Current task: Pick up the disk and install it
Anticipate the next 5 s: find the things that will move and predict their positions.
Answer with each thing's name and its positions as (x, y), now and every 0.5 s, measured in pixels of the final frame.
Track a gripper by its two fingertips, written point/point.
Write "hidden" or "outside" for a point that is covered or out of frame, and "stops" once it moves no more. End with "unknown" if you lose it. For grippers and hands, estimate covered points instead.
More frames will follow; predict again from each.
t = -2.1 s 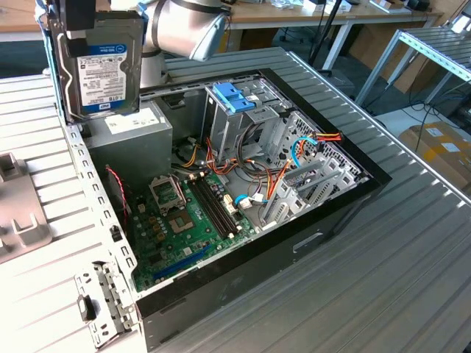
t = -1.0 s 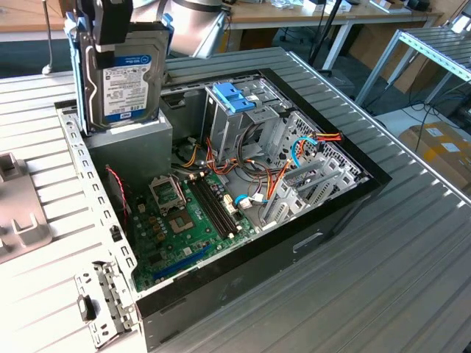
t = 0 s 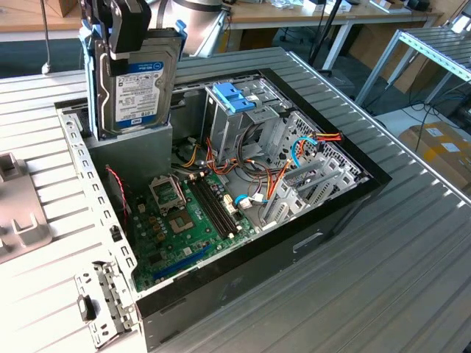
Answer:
hard disk in blue caddy: (135, 82) (143, 85) (149, 88) (155, 90) (162, 93) (168, 95) (176, 97) (181, 99) (186, 102) (191, 104) (195, 106)
gripper: (114, 62)/(124, 77) (122, 65)/(132, 79) (128, 67)/(139, 82) (136, 70)/(146, 85) (142, 72)/(153, 87) (151, 75)/(162, 90) (157, 77)/(168, 92) (163, 79)/(174, 94) (168, 82)/(180, 96) (173, 84)/(185, 99) (178, 87)/(189, 102)

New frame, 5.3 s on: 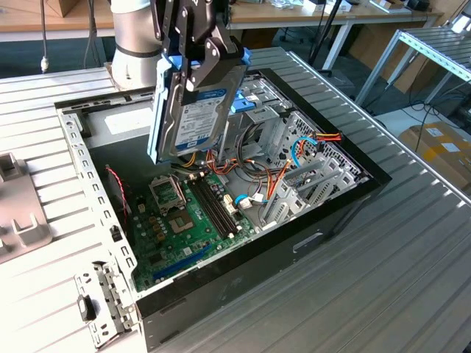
hard disk in blue caddy: (197, 107) (201, 109) (205, 111) (209, 113) (214, 115) (220, 118) (226, 121) (232, 124) (238, 128) (243, 130) (248, 131)
gripper: (180, 88)/(192, 103) (183, 90)/(195, 105) (187, 92)/(199, 107) (191, 94)/(204, 109) (198, 96)/(210, 112) (204, 99)/(217, 115) (211, 103)/(224, 119) (218, 106)/(231, 122) (224, 109)/(237, 125) (230, 111)/(243, 127) (234, 112)/(248, 129)

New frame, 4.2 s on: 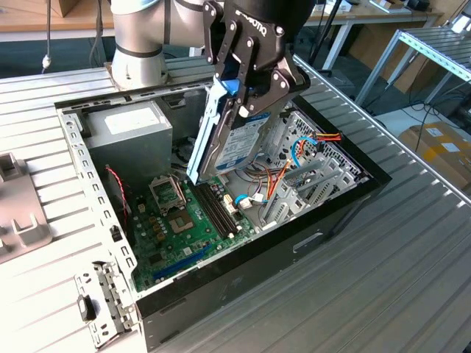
hard disk in blue caddy: (240, 129) (245, 130) (250, 132) (255, 133) (260, 135) (266, 137) (272, 138) (277, 139) (287, 139) (295, 139) (303, 139)
gripper: (226, 110)/(239, 126) (231, 111)/(245, 128) (237, 113)/(250, 129) (241, 114)/(255, 131) (248, 117)/(262, 133) (253, 118)/(267, 134) (259, 119)/(273, 135) (265, 120)/(279, 136) (274, 121)/(288, 137) (283, 121)/(298, 137) (293, 120)/(307, 136)

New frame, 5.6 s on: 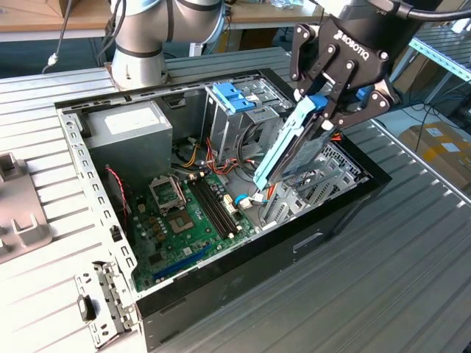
hard disk in blue caddy: (311, 138) (317, 138) (323, 139) (328, 139) (334, 139) (337, 139) (338, 140) (339, 141) (339, 141) (337, 142) (335, 143)
gripper: (301, 119)/(315, 135) (308, 119)/(322, 134) (318, 118)/(332, 133) (326, 118)/(340, 133) (332, 118)/(346, 132) (336, 118)/(350, 132) (338, 118)/(352, 132) (337, 120)/(351, 134) (335, 122)/(349, 136) (334, 122)/(347, 136) (333, 124)/(346, 138)

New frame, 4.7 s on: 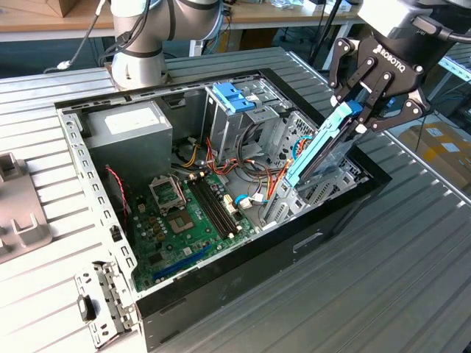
hard disk in blue caddy: (336, 142) (334, 144) (333, 146) (332, 147) (332, 148) (329, 152) (318, 167) (307, 181) (300, 190) stops
gripper: (334, 123)/(347, 137) (332, 125)/(345, 139) (331, 127)/(344, 141) (330, 129)/(343, 143) (329, 131)/(342, 145) (328, 132)/(341, 146) (328, 132)/(341, 146) (328, 132)/(341, 147) (327, 130)/(343, 148) (328, 132)/(341, 147) (331, 138)/(335, 143)

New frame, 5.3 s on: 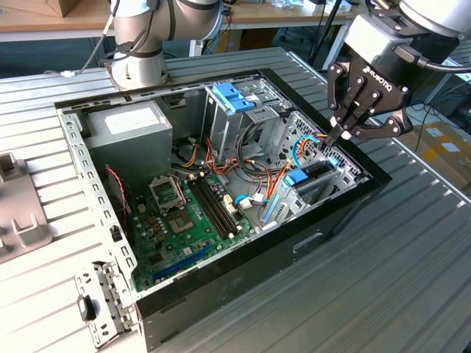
gripper: (334, 141)/(334, 141) (335, 141)/(335, 141) (337, 140)/(338, 141) (340, 140)/(340, 140) (341, 140)/(341, 140) (342, 140)/(342, 140) (345, 139)/(345, 140) (347, 140)/(348, 140) (349, 140)/(350, 140) (352, 140)/(353, 140) (355, 140)/(355, 140)

